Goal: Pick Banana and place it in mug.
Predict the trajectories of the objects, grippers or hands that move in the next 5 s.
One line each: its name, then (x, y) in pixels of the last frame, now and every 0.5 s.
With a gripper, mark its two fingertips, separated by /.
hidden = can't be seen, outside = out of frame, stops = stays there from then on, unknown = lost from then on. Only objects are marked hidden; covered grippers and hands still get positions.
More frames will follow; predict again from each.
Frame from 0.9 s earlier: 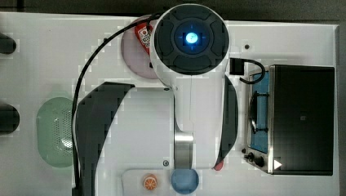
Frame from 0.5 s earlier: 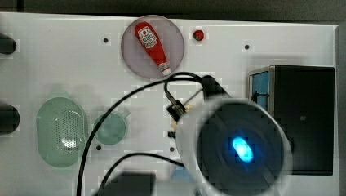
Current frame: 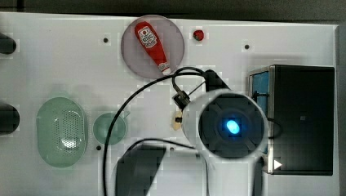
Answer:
peeled yellow toy banana: (183, 117) hidden hidden hidden hidden (198, 100) (170, 101) (134, 118) (114, 125) hidden hidden
gripper: (207, 134)/(184, 107) (191, 133)/(174, 115) (188, 126)/(170, 114) (187, 125)/(174, 117) (184, 123)/(177, 118) (191, 120)/(181, 113) (166, 117)/(152, 109) (111, 134)/(101, 128) (105, 134)/(96, 126) (111, 138)/(99, 126) (111, 134)/(93, 117)

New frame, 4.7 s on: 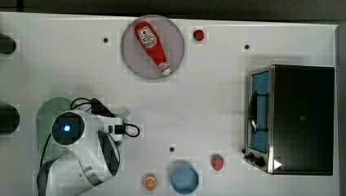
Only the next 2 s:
gripper: (112, 140)/(95, 124) (122, 135)/(105, 115) (150, 126)/(131, 100) (206, 134)/(187, 99) (219, 137)/(199, 106)

